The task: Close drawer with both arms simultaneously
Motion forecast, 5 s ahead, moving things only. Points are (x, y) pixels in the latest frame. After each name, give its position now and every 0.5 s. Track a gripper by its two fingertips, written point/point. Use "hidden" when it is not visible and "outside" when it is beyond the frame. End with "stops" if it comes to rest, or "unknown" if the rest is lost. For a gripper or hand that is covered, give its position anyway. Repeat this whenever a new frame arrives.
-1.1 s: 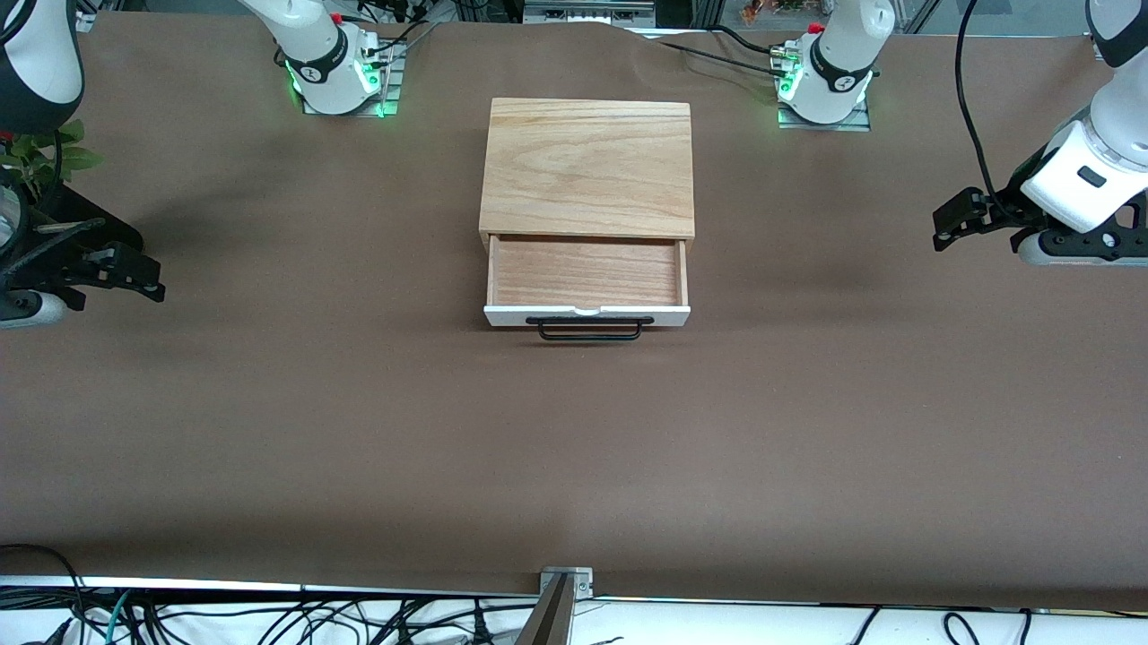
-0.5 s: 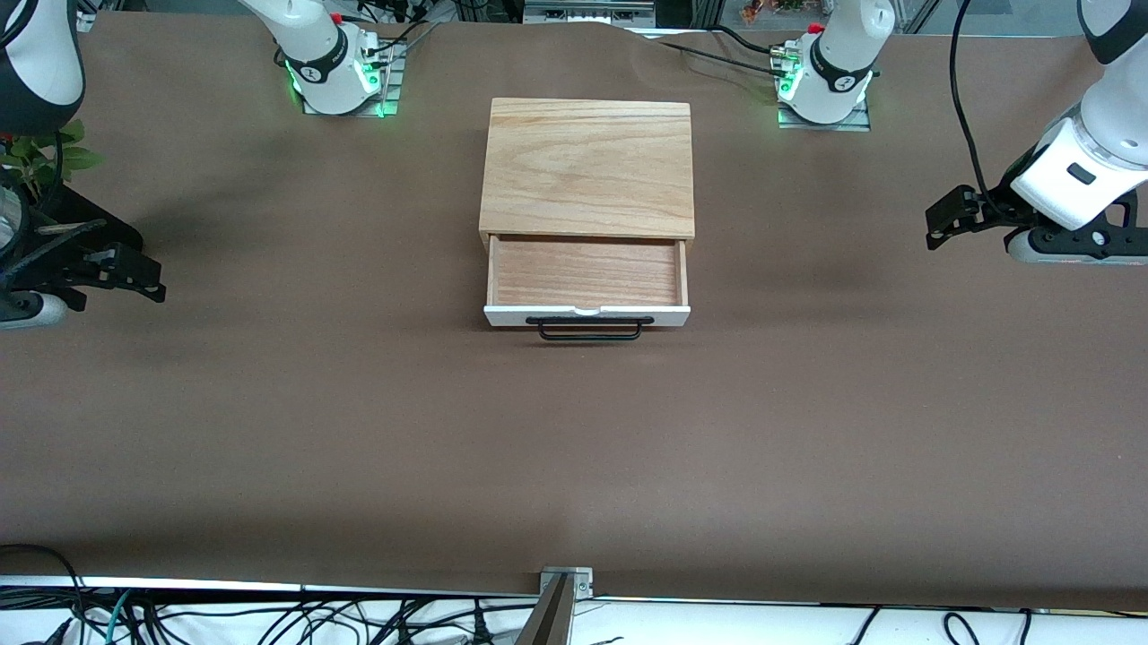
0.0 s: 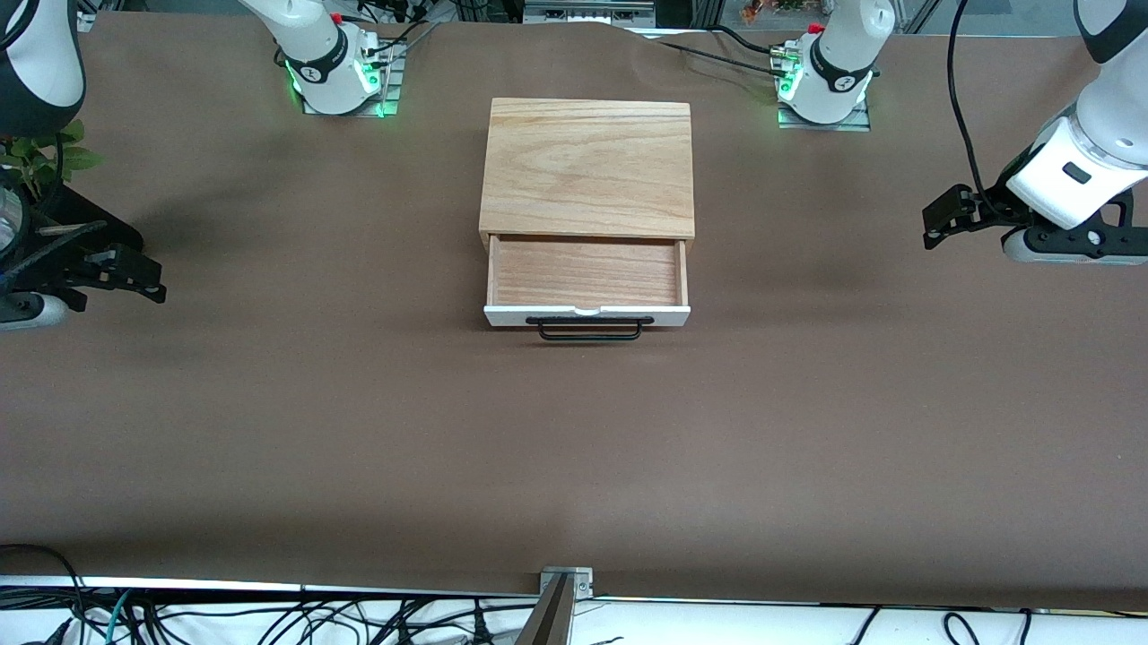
robot's left gripper: (927, 242)/(999, 245) (927, 242)/(999, 245) (927, 242)/(999, 245) (927, 242)/(999, 245) (927, 242)/(999, 245) (927, 242)/(999, 245) (857, 251)/(924, 260) (755, 335)/(807, 344) (658, 339)/(708, 347) (635, 330)/(681, 336) (636, 325)/(682, 331)
robot's right gripper: (88, 304)/(160, 297) (88, 304)/(161, 297) (88, 304)/(160, 297) (88, 304)/(161, 297) (95, 307)/(167, 299) (209, 354)/(271, 339) (325, 388)/(380, 369) (419, 382)/(469, 364) (466, 365)/(512, 346) (501, 345)/(545, 327) (508, 340)/(552, 323)

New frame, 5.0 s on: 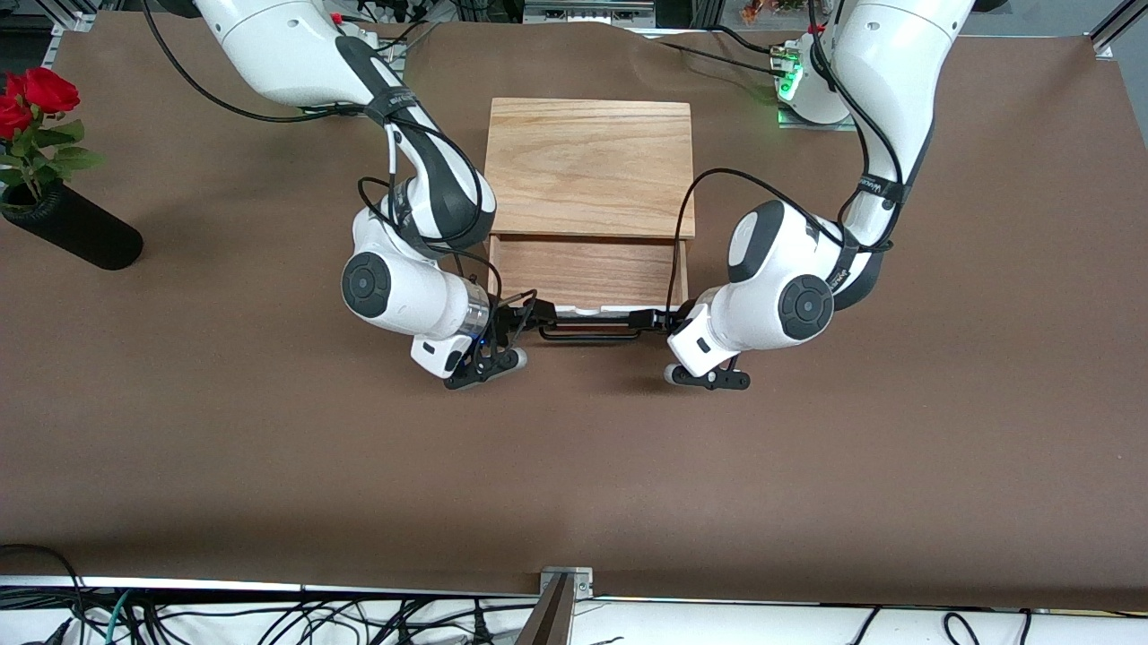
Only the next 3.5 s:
white-fronted wooden drawer: (587, 285) (587, 274) (587, 260) (587, 253) (587, 246) stops
robot's left gripper: (636, 325)/(682, 331) (634, 311)/(681, 317) (640, 290)/(686, 296) (648, 269)/(694, 276) (652, 254)/(699, 261) (662, 263)/(710, 269) (736, 309)/(789, 313) (808, 325)/(874, 331)
robot's right gripper: (508, 341)/(552, 324) (508, 322)/(551, 306) (520, 301)/(563, 284) (529, 281)/(571, 262) (524, 265)/(566, 246) (526, 271)/(568, 252) (502, 330)/(549, 309) (366, 379)/(419, 368)

